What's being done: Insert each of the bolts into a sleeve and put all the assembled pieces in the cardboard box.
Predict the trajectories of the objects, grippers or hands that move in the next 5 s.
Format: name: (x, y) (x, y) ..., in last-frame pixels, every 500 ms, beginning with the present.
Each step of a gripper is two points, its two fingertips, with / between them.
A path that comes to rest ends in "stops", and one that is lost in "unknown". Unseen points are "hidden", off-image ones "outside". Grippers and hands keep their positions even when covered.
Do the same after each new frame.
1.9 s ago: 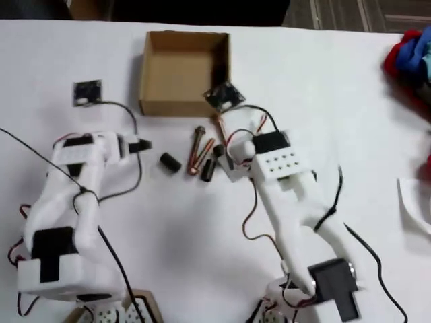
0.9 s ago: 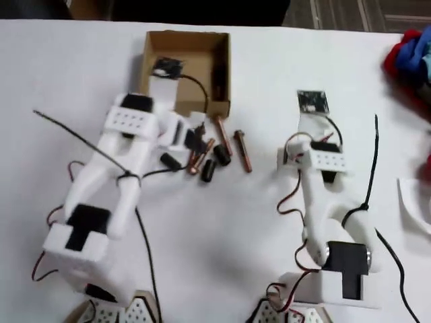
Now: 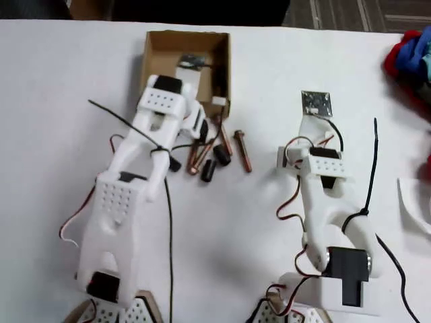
copper bolt: (196, 146) (196, 146) (185, 145) (182, 146) (181, 146) (180, 128) hidden hidden (166, 101) (163, 96) (177, 94)
black sleeve: hidden hidden hidden hidden hidden hidden hidden hidden hidden (271, 152) (261, 154)
black sleeve: (170, 162) (170, 162) (166, 165) (164, 167) (162, 169) (160, 170) stops
left gripper: (184, 137)/(203, 141) (182, 136)/(203, 140) (185, 136)/(192, 139) (182, 137)/(190, 140) (181, 137)/(189, 140) (180, 117)/(187, 120) (180, 90)/(189, 93) (182, 83)/(191, 85) (163, 87)/(173, 89) (160, 85)/(170, 87) (173, 85)/(182, 88)
right gripper: (286, 160)/(298, 161) (286, 160)/(298, 161) (286, 160)/(298, 161) (286, 160)/(298, 161) (286, 160)/(298, 161) (286, 161)/(297, 162) (286, 161)/(297, 162) (286, 161)/(297, 161) (286, 162)/(297, 162) (273, 157)/(284, 156) (255, 156)/(267, 154)

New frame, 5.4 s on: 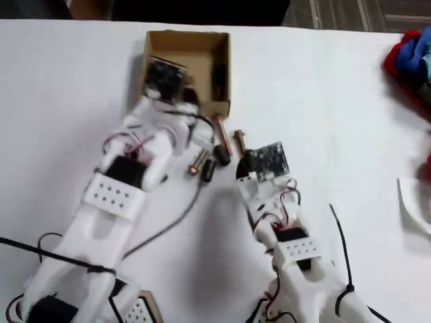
copper bolt: (189, 94) (213, 93) (242, 95) (253, 103) (252, 104) (261, 110) (252, 111) (250, 108) (253, 104) (255, 108) (255, 116)
black sleeve: (249, 157) (252, 141) (253, 138) (253, 138) (253, 138) hidden (253, 138) (253, 138) (253, 138) hidden hidden
left gripper: (185, 86)/(193, 90) (208, 85)/(219, 89) (237, 87)/(248, 91) (249, 96)/(260, 100) (248, 98)/(259, 101) (258, 104)/(269, 108) (248, 106)/(259, 109) (245, 103)/(256, 106) (249, 98)/(259, 101) (251, 102)/(261, 105) (251, 111)/(260, 114)
right gripper: (242, 159)/(255, 155) (245, 142)/(259, 141) stops

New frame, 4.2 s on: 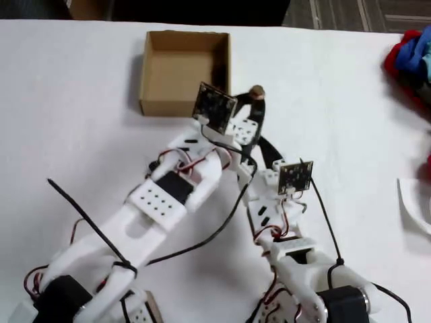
copper bolt: (255, 102) (255, 111) (255, 120) (254, 127) (254, 133) (250, 136) (240, 126) (233, 87) (214, 67) (207, 77) (206, 85)
black sleeve: (253, 138) hidden hidden hidden hidden (249, 137) (240, 126) (238, 90) hidden hidden hidden
left gripper: (251, 96)/(261, 100) (251, 106)/(261, 109) (251, 115)/(260, 118) (252, 119)/(258, 127) (256, 114)/(254, 135) (225, 107)/(222, 127) (153, 104)/(157, 106) (133, 124)/(138, 125) (136, 138)/(141, 139) stops
right gripper: (246, 139)/(260, 138) (246, 139)/(260, 138) (246, 139)/(260, 138) (246, 139)/(260, 138) (246, 139)/(260, 138) (242, 137)/(256, 136) (234, 125)/(248, 124) (227, 86)/(240, 85) (209, 67)/(221, 65) (202, 78)/(214, 75) (202, 86)/(215, 83)

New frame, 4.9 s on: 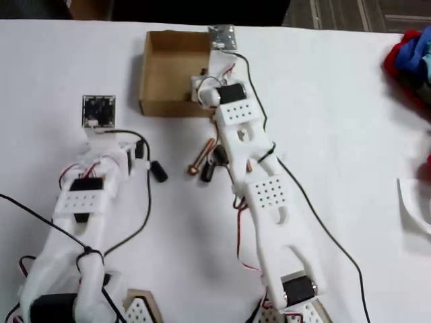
left gripper: (137, 141)/(141, 141) (137, 141)/(141, 141) (137, 141)/(141, 141) (137, 141)/(141, 141) (137, 141)/(141, 141) (137, 141)/(141, 141) (137, 141)/(141, 141) (137, 141)/(141, 141) (137, 141)/(141, 141) (140, 144)/(145, 145) (155, 156)/(161, 158)
right gripper: (200, 86)/(213, 83) (211, 87)/(226, 84) (221, 88)/(239, 84) (218, 123)/(236, 116) (209, 156)/(227, 146) (215, 153)/(233, 144) (210, 157)/(228, 147) (213, 156)/(227, 149) (215, 156)/(227, 151) (225, 156)/(237, 151) (255, 167)/(267, 165)

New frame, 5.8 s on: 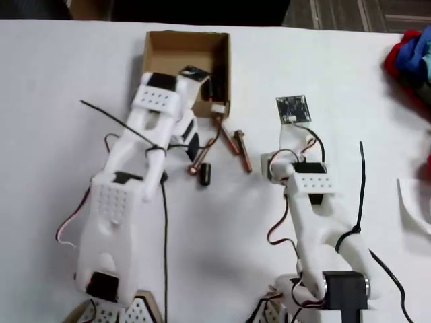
copper bolt: (201, 157) (201, 157) (199, 156) (197, 156) (195, 157) (190, 151) (173, 138) (169, 143) (170, 139) stops
left gripper: (174, 151)/(192, 161) (185, 153)/(203, 168) (183, 153)/(199, 168) (180, 155)/(194, 170) (182, 157)/(192, 172) (179, 150)/(183, 161) (161, 134)/(162, 144) (158, 138)/(159, 148) (158, 136)/(159, 145) (158, 137)/(163, 141) (159, 140)/(167, 138)

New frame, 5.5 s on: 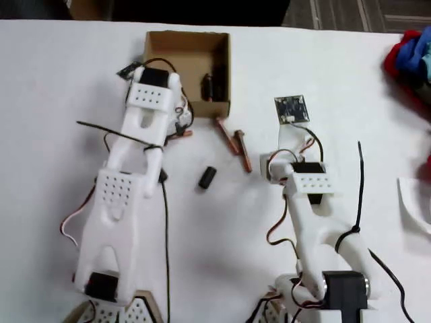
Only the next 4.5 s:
copper bolt: (171, 137) (171, 137) (170, 138) (169, 138) (167, 139) (164, 140) (163, 140) (164, 137) (168, 137) (179, 146)
left gripper: (160, 142)/(170, 134) (160, 142)/(169, 134) (160, 142)/(168, 133) (160, 141)/(167, 133) (160, 137)/(168, 134) (161, 133)/(169, 134) (162, 130)/(170, 132) (163, 126)/(171, 129) (167, 125)/(175, 127) (176, 131)/(185, 133)
right gripper: (270, 170)/(282, 169) (270, 170)/(282, 169) (270, 170)/(282, 169) (270, 170)/(282, 169) (270, 170)/(282, 169) (270, 170)/(282, 169) (270, 170)/(282, 169) (270, 170)/(282, 169) (266, 171)/(278, 169) (250, 172)/(262, 170)

